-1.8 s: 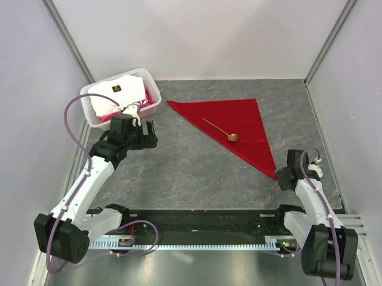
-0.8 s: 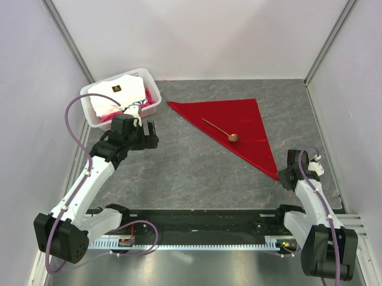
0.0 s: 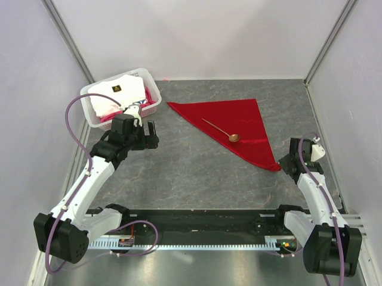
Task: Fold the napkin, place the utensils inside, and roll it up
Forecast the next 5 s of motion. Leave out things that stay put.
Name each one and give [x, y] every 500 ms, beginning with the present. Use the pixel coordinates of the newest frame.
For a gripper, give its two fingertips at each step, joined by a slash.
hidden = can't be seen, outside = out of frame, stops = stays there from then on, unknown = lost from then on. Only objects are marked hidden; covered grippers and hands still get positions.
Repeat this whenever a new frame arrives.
red cloth napkin: [233, 125] [232, 124] [230, 122] [227, 120] [225, 119] stops
robot's right gripper: [282, 164]/[282, 164] [267, 150]/[267, 150] [238, 131]/[238, 131] [216, 122]/[216, 122] [208, 118]/[208, 118] [202, 116]/[202, 116] [200, 116]/[200, 116] [196, 117]/[202, 119] [210, 118]/[219, 121] [238, 148]/[243, 152] [233, 147]/[236, 151]

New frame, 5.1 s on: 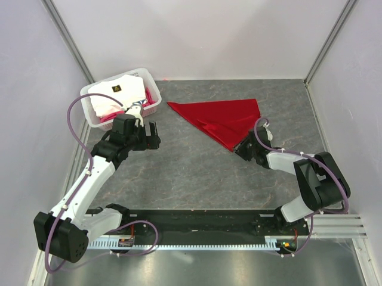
red cloth napkin: [224, 118] [224, 118] [226, 122] [232, 136] [236, 143] [238, 145] stops
robot's left gripper: [140, 141]/[159, 140] [140, 141]/[159, 140] [141, 141]/[160, 141] [150, 150]/[167, 146] [162, 158]/[173, 150] [174, 142]/[180, 135] [175, 136]/[177, 134] [176, 134]/[176, 134] [176, 134]/[176, 134] [176, 134]/[176, 134] [180, 132]/[180, 132]
robot's right gripper: [233, 148]/[235, 151] [233, 148]/[234, 149] [235, 149]/[235, 149] [246, 167]/[246, 167] [251, 179]/[253, 180] [250, 167]/[257, 172] [248, 163]/[256, 168] [237, 156]/[242, 158] [221, 149]/[223, 149] [216, 153]/[216, 153] [214, 151]/[216, 151]

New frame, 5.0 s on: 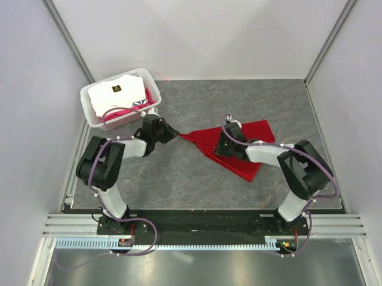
red cloth napkin: [238, 146] [241, 148] [242, 149] [243, 150] [245, 151] [248, 152] stops
robot's left gripper: [179, 133]/[179, 133] [205, 135]/[205, 135] [226, 147]/[226, 147] [238, 157]/[238, 157] [247, 166]/[247, 166] [251, 171]/[251, 171] [253, 173]/[253, 173] [255, 173]/[255, 173] [260, 177]/[260, 177] [261, 179]/[261, 179] [260, 176]/[268, 181]
robot's right gripper: [214, 151]/[216, 151] [220, 134]/[231, 137] [235, 137]/[247, 141] [237, 139]/[250, 143] [241, 141]/[254, 146] [256, 149]/[268, 156] [266, 161]/[272, 166] [267, 166]/[269, 168] stops

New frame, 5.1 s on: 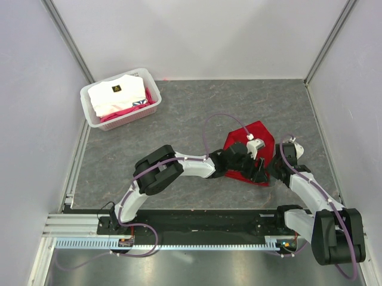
red cloth napkin: [249, 154] [247, 155] [247, 155] [247, 155] [246, 155] [246, 155] [246, 155] [246, 155] [246, 155] [244, 154] [237, 153]
robot's left gripper: [260, 175]/[268, 181] [237, 150]/[248, 155] [194, 156]/[206, 156] [193, 155]/[205, 154] [193, 154]/[204, 154] [195, 155]/[206, 154] [200, 163]/[210, 163] [212, 170]/[218, 170] [215, 171]/[218, 171] [207, 168]/[214, 168] [181, 164]/[191, 161]
robot's right gripper: [267, 168]/[269, 170] [265, 160]/[275, 167] [264, 168]/[271, 173] [256, 174]/[264, 179] [257, 177]/[265, 181] [257, 180]/[263, 184] [260, 182]/[260, 182] [259, 181]/[259, 181] [259, 181]/[259, 181] [254, 180]/[254, 180] [237, 178]/[237, 178]

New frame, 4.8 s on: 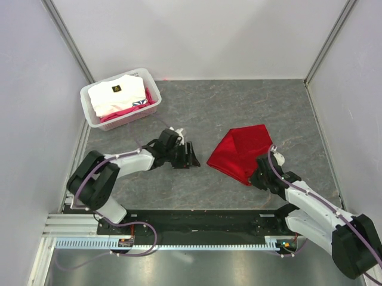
red cloth napkin: [242, 153] [232, 152] [230, 152] stops
robot's left gripper: [190, 167]/[200, 165] [179, 162]/[189, 159] [186, 156]/[195, 154] [192, 158]/[197, 156] [196, 159]/[196, 159] [197, 160]/[197, 160] [198, 158]/[198, 158] [197, 158]/[197, 158] [197, 158]/[197, 158] [195, 157]/[195, 157] [193, 158]/[198, 155]
robot's right gripper: [248, 180]/[248, 180] [231, 179]/[231, 179] [229, 181]/[229, 181] [229, 181]/[229, 181] [230, 181]/[231, 181] [225, 167]/[235, 168] [196, 170]/[207, 165] [197, 169]/[207, 164] [201, 168]/[210, 163] [209, 168]/[213, 166] [211, 167]/[211, 167]

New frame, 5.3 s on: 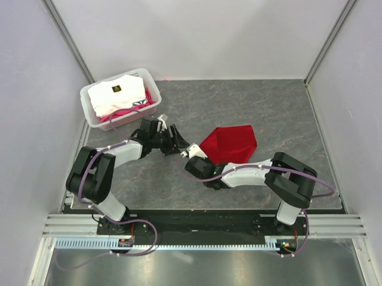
red cloth napkin: [227, 152] [221, 155] [217, 158] [217, 158] [218, 158] [219, 157] [220, 155] [221, 155] [220, 159] [218, 163] [218, 163]
robot's left gripper: [181, 151]/[190, 146] [171, 154]/[180, 151] [170, 156]/[180, 154] [175, 159]/[181, 158] [182, 157]/[190, 157] [183, 154]/[192, 155] [184, 148]/[193, 151] [187, 145]/[194, 147] [181, 145]/[191, 148] [180, 162]/[189, 166] [193, 171]/[200, 173]
robot's right gripper: [208, 168]/[208, 168] [200, 167]/[200, 167] [198, 171]/[198, 171] [199, 170]/[199, 170] [199, 170]/[199, 170] [199, 169]/[199, 169] [200, 167]/[200, 167] [200, 167]/[200, 167] [201, 168]/[201, 168] [200, 176]/[200, 176] [200, 176]/[200, 176]

